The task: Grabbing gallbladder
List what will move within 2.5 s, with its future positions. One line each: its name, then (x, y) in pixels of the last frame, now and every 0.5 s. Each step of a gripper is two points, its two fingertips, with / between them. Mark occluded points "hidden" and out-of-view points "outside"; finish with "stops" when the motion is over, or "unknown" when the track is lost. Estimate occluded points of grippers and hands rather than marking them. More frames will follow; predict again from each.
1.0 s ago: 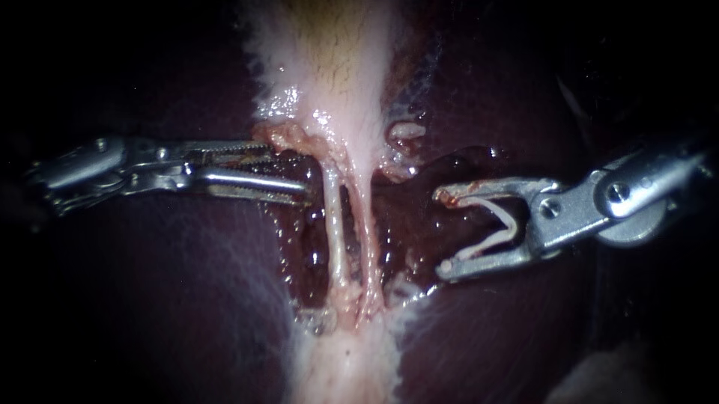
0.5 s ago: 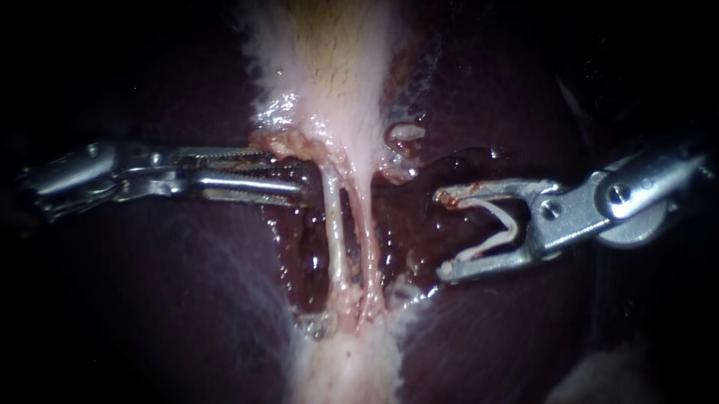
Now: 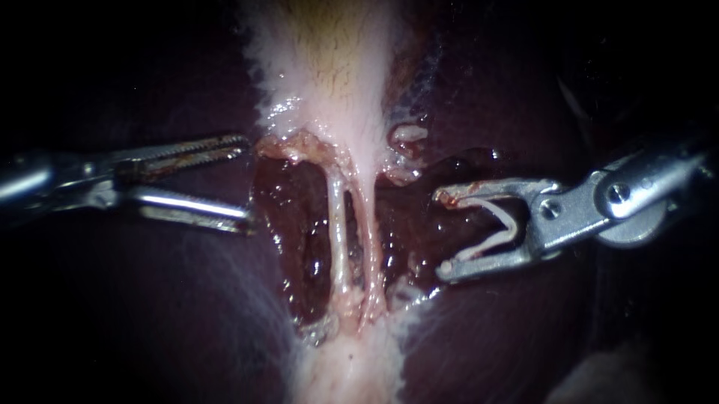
left gripper: (249, 144)/(254, 227) (250, 108)/(253, 229) (292, 99)/(288, 205) (310, 113)/(311, 184) (307, 134)/(310, 165) (293, 145)/(298, 160)

